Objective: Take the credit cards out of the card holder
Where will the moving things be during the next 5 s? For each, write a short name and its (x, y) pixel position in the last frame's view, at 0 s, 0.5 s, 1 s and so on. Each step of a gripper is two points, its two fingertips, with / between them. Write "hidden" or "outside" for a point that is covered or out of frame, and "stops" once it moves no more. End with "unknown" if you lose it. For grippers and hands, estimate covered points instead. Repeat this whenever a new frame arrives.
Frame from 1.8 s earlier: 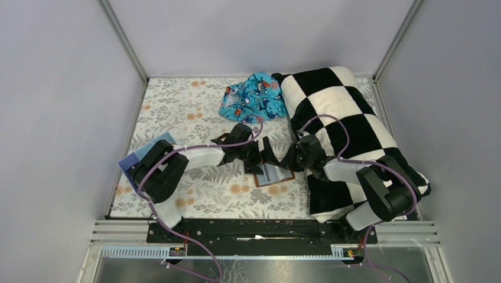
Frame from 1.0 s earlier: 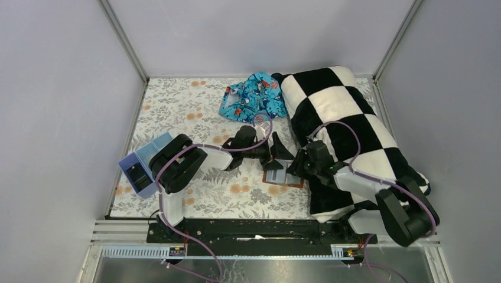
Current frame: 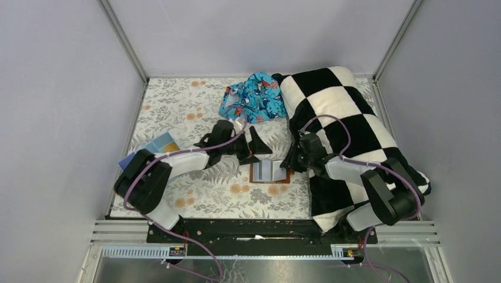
brown card holder: (270, 171) (254, 173) (254, 173) (254, 173) (254, 173) (264, 174) (271, 174) (261, 173) (253, 172) stops
black credit card: hidden hidden hidden hidden hidden hidden (279, 175) (269, 173) (261, 171) stops
silver card with dark stripe: hidden hidden hidden hidden (245, 174) (255, 173) (261, 172) (252, 172) (244, 171) stops
robot's left gripper: (260, 159)/(272, 151) (238, 169)/(254, 160) (239, 173)/(255, 165) (239, 174)/(256, 167) (261, 165)/(274, 157) (262, 165)/(275, 157) (266, 164)/(280, 157) (262, 169)/(277, 161) (251, 164)/(266, 156) (254, 163)/(269, 155) (253, 167)/(269, 161)
robot's right gripper: (281, 166)/(285, 167) (264, 166)/(268, 167) (264, 166)/(268, 167) (264, 166)/(268, 167) (263, 166)/(268, 168) (280, 167)/(291, 169) (290, 164)/(296, 165) (281, 170)/(283, 171) (272, 164)/(276, 165) (271, 166)/(274, 166) (268, 166)/(269, 167)

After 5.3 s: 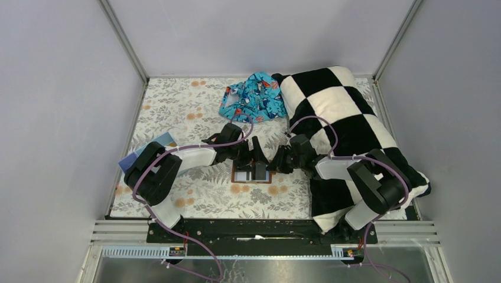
robot's left gripper: (253, 169)/(268, 163) (253, 169)/(264, 164) (256, 168)/(258, 167) (256, 167)/(256, 167) (254, 168)/(254, 168) (253, 169)/(253, 169) (250, 170)/(255, 168) (254, 169)/(257, 168) (247, 164)/(247, 164) (189, 135)/(189, 135) (139, 152)/(139, 152)

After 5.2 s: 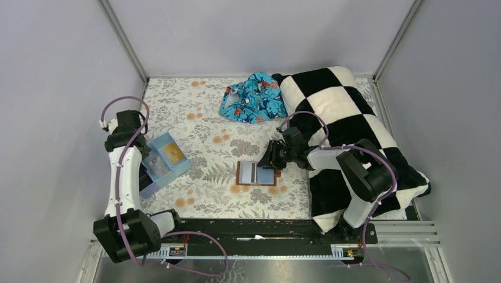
robot's left gripper: (138, 160)/(138, 160) (140, 160)/(140, 160) (130, 163)/(130, 163) (132, 168)/(132, 168) (134, 170)/(141, 163) (199, 145)/(209, 141) (242, 164)/(249, 161) (245, 169)/(250, 167) (245, 171)/(248, 170) stops

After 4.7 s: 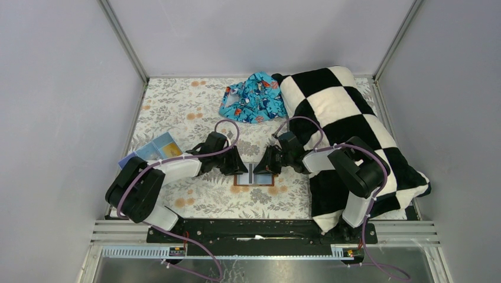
brown card holder: (254, 174) (254, 174) (255, 174) (257, 173) (260, 173) (262, 173) (263, 174) (265, 175) (268, 175) stops
silver card with dark stripe: (246, 174) (246, 174) (246, 174) (249, 173) (251, 172) (254, 172) (255, 173) (257, 174) (260, 176) stops
robot's left gripper: (242, 172)/(247, 170) (241, 172)/(246, 170) (239, 173)/(243, 172) (244, 174)/(245, 173) (247, 173)/(247, 173) (249, 173)/(249, 173) (251, 173)/(251, 173) (253, 176)/(253, 176) (256, 178)/(256, 178) (254, 171)/(257, 170) (255, 171)/(261, 169)
robot's right gripper: (254, 171)/(255, 172) (254, 171)/(255, 172) (254, 171)/(255, 172) (255, 171)/(256, 171) (257, 170)/(258, 171) (262, 171)/(262, 171) (263, 172)/(264, 173) (264, 174)/(264, 174) (266, 173)/(267, 174) (269, 170)/(270, 170) (268, 170)/(270, 170)

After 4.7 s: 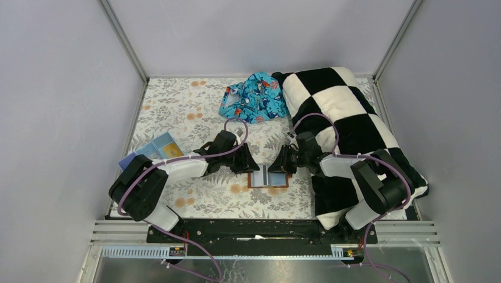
robot's left gripper: (254, 170)/(259, 168) (255, 172)/(261, 170) (259, 172)/(265, 170) (261, 173)/(266, 172) (263, 174)/(268, 172) (264, 174)/(269, 173) (264, 174)/(269, 173) (253, 170)/(257, 169) (253, 173)/(257, 172) (253, 174)/(257, 172) (249, 170)/(254, 169)
robot's right gripper: (268, 170)/(270, 170) (268, 169)/(270, 170) (267, 169)/(269, 169) (272, 170)/(274, 171) (272, 171)/(274, 172) (286, 167)/(288, 167) (291, 167)/(294, 168) (278, 166)/(280, 167) (273, 164)/(276, 165) (274, 167)/(276, 167) (275, 168)/(278, 168)

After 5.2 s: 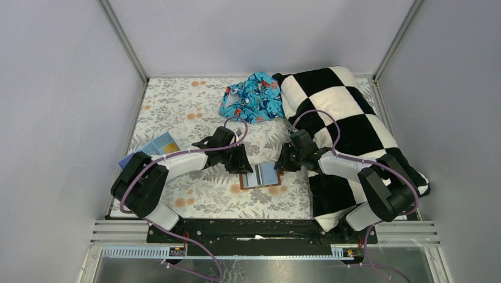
robot's left gripper: (247, 172)/(252, 171) (247, 174)/(252, 173) (251, 174)/(256, 173) (250, 174)/(255, 173) (256, 174)/(261, 173) (257, 175)/(262, 173) (254, 175)/(259, 173) (262, 171)/(266, 169) (261, 175)/(265, 174) stops

